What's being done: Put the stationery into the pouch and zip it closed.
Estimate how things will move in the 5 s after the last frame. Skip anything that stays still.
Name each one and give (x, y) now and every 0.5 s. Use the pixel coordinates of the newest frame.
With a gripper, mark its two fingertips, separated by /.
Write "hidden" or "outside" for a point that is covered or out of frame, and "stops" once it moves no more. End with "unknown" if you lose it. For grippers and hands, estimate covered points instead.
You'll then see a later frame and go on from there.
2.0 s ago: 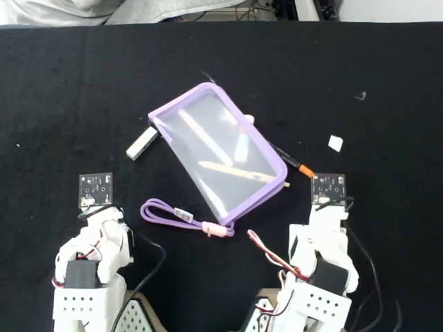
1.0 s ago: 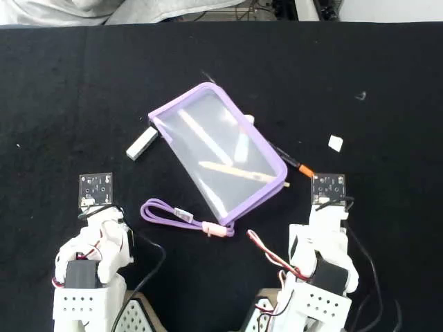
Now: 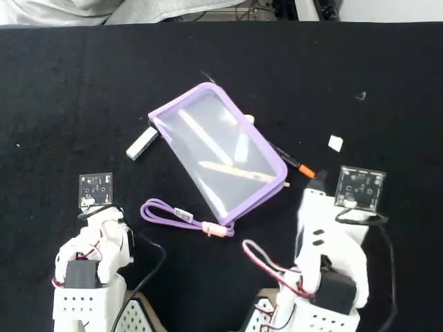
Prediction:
translucent purple zipper pouch: (217, 151) (217, 151) (217, 151) (217, 151) (217, 151) (217, 151) (217, 150) (217, 148) (222, 141) (229, 136) (228, 139)
orange and black marker: (278, 147) (278, 147) (278, 147) (278, 147) (278, 147) (278, 147) (278, 147) (278, 147) (286, 153) (296, 161) (299, 165)
green and white glue stick: (244, 138) (244, 138) (244, 138) (244, 138) (244, 138) (244, 138) (244, 138) (244, 138) (248, 138) (252, 141) (253, 144)
left gripper: (106, 211)/(100, 211) (107, 211)/(102, 211) (107, 211)/(102, 211) (107, 211)/(102, 211) (107, 211)/(102, 211) (107, 211)/(102, 211) (107, 211)/(102, 211) (107, 211)/(102, 211) (107, 211)/(102, 211) (107, 211)/(102, 211) (111, 193)/(105, 193)
right gripper: (323, 171)/(330, 173) (276, 161)/(318, 170) (276, 151)/(336, 159) (277, 143)/(308, 162) (261, 147)/(237, 195) (249, 164)/(237, 208) (249, 170)/(242, 206) (244, 175)/(240, 195) (238, 179)/(235, 189) (231, 173)/(229, 181) (225, 168)/(222, 175)

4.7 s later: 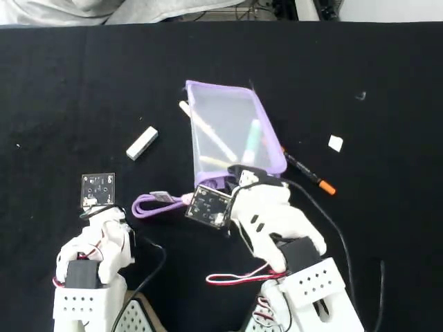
translucent purple zipper pouch: (231, 136) (226, 142) (223, 147) (223, 150) (223, 152) (223, 162) (223, 163) (222, 162) (222, 160) (221, 157) (222, 148)
left gripper: (107, 211)/(102, 211) (113, 181)/(107, 181) (134, 164)/(118, 162) (183, 183)/(137, 173) (179, 192)/(132, 180) (170, 188)/(121, 181) (133, 197)/(109, 195) (110, 203)/(104, 203) (110, 203)/(103, 203) (109, 203)/(103, 203) (134, 206)/(120, 203)
right gripper: (228, 169)/(226, 176) (223, 168)/(220, 175) (218, 170)/(215, 176) (213, 177)/(210, 184) (212, 179)/(209, 185) (215, 188)/(212, 197) (223, 195)/(221, 219) (227, 199)/(225, 224) (228, 202)/(226, 220) (228, 205)/(227, 215) (224, 189)/(222, 196)

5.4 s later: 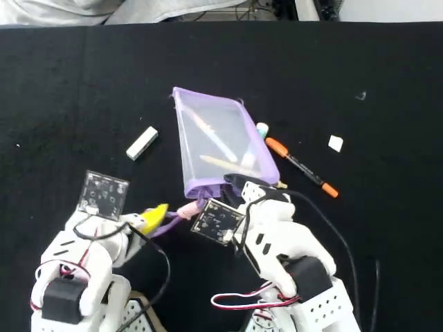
translucent purple zipper pouch: (222, 145) (222, 145) (219, 145) (218, 149) (203, 151) (204, 158) stops
left gripper: (167, 205)/(125, 192) (183, 199)/(136, 183) (187, 194)/(141, 177) (181, 190)/(145, 176) (151, 178)/(146, 177) (154, 181)/(148, 183) (160, 210)/(134, 197) (163, 220)/(127, 201) (165, 218)/(124, 198) (165, 215)/(123, 195) (163, 214)/(121, 195)
right gripper: (224, 177)/(222, 185) (224, 177)/(222, 185) (216, 182)/(213, 189) (211, 190)/(208, 195) (213, 187)/(209, 195) (224, 173)/(211, 197) (222, 179)/(211, 202) (227, 175)/(214, 198) (235, 166)/(220, 187) (237, 165)/(223, 185) (244, 162)/(228, 176)

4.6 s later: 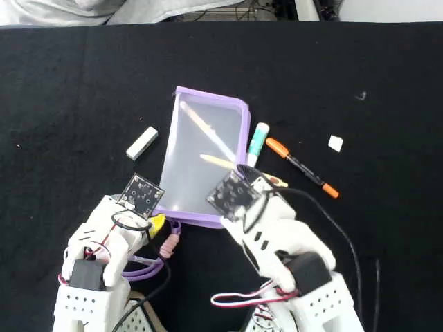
left gripper: (165, 214)/(123, 195) (163, 214)/(121, 195) (161, 214)/(120, 194) (128, 206)/(102, 195) (95, 198)/(84, 196) (45, 215)/(39, 216) (30, 227)/(25, 229) (16, 239)/(11, 242) (18, 238)/(13, 241) (45, 224)/(40, 226) (21, 248)/(18, 252)
right gripper: (237, 165)/(223, 185) (245, 161)/(230, 173) (253, 156)/(237, 161) (227, 170)/(213, 179) (200, 183)/(188, 197) (171, 220)/(165, 234) (156, 236)/(153, 246) (142, 252)/(141, 258) (155, 179)/(152, 184) (172, 161)/(164, 175) (153, 171)/(143, 187)

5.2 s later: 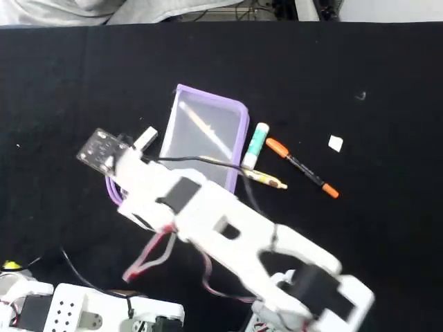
translucent purple zipper pouch: (198, 157) (198, 157) (198, 157) (198, 157) (196, 153) (193, 142) (195, 138) (200, 141) (206, 141) (213, 142) (215, 145)
left gripper: (6, 261)/(3, 266) (12, 262)/(10, 266) (15, 263)/(12, 267) (15, 263)/(12, 267) (15, 263)/(12, 267) (26, 257)/(22, 260) (46, 240)/(41, 243) (79, 216)/(73, 216) (123, 192)/(81, 190) (165, 194)/(120, 186) (176, 181)/(133, 174)
right gripper: (141, 174)/(130, 191) (134, 157)/(116, 168) (133, 162)/(113, 172) (130, 161)/(121, 166) (127, 143)/(121, 147) (118, 116)/(113, 120) (130, 101)/(125, 106) (160, 98)/(155, 103) (181, 105)/(176, 110) (203, 125)/(198, 131) (204, 129)/(199, 134)

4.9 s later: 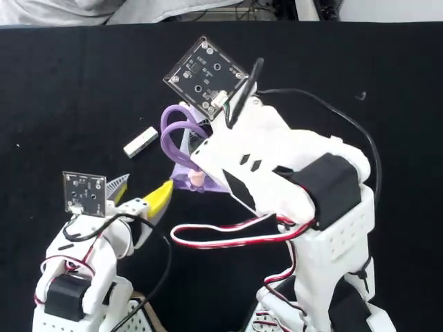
translucent purple zipper pouch: (215, 145) (215, 145) (215, 143) (216, 142) (216, 140) (209, 135) (207, 130) stops
left gripper: (173, 181)/(129, 174) (187, 185)/(145, 174) (183, 174)/(142, 166) (183, 167)/(143, 159) (177, 161)/(145, 153) (156, 156)/(150, 154) (151, 154)/(146, 152) stops
right gripper: (204, 129)/(199, 134) (204, 129)/(199, 134) (205, 129)/(200, 135) (205, 129)/(200, 135) (205, 129)/(200, 135) (208, 130)/(203, 135) (247, 120)/(242, 126) (296, 111)/(292, 118) (328, 109)/(324, 116) (349, 106)/(346, 113) (370, 104)/(368, 111)

